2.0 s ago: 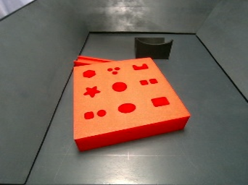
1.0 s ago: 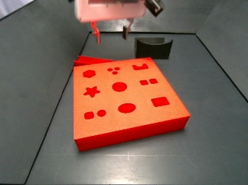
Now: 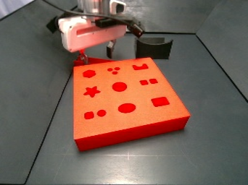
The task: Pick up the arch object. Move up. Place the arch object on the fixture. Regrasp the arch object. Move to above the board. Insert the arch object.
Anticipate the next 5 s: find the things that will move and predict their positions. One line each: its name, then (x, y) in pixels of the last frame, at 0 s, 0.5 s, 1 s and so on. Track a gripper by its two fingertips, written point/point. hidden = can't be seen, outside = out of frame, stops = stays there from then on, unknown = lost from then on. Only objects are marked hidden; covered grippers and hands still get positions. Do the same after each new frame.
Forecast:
red arch peg: (97, 63) (97, 63) (97, 63) (100, 62) (103, 62) (104, 58) (105, 51) (105, 44) (105, 31) (103, 14) (110, 14)
gripper: (109, 59)/(90, 66) (111, 61)/(92, 69) (113, 60)/(95, 68) (114, 61)/(96, 70) (109, 63)/(101, 67) (110, 63)/(102, 67) (111, 59)/(103, 63) (111, 47)/(102, 51) (111, 33)/(102, 37) (109, 15)/(99, 19) (114, 15)/(103, 18)

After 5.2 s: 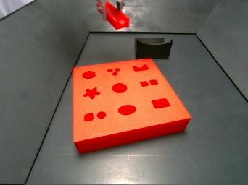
red arch peg: (114, 15) (127, 20) (141, 12) (152, 5) (158, 0) (157, 2) (156, 12) (155, 31) (154, 35) (154, 40) (154, 42)
gripper: (120, 18)/(109, 20) (134, 23)/(122, 24) (144, 24)/(132, 25) (158, 5)/(146, 6) (164, 5)/(152, 6) (164, 5)/(152, 6) (162, 17)/(151, 17) (160, 37)/(150, 37) (161, 42)/(150, 42) (168, 40)/(145, 39) (173, 22)/(147, 22)

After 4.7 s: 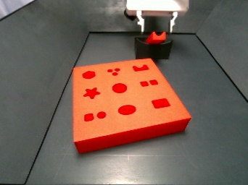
gripper: (170, 33)/(146, 33) (174, 14)/(148, 14) outside outside outside outside outside outside outside (174, 7)/(147, 6) (170, 28)/(145, 29)

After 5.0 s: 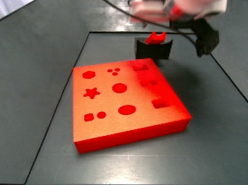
red arch peg: (154, 42) (154, 42) (158, 29) (160, 11) (154, 1) (137, 0) (120, 0) (116, 0) (121, 4) (131, 22) (140, 35)
gripper: (170, 28)/(145, 29) (163, 41)/(149, 41) (165, 31)/(154, 30) (170, 11)/(157, 9) outside outside outside outside outside (141, 10)/(123, 11) (152, 26)/(137, 28)

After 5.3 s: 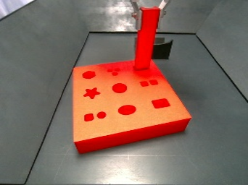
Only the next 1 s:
red arch peg: (146, 39) (147, 39) (142, 44)

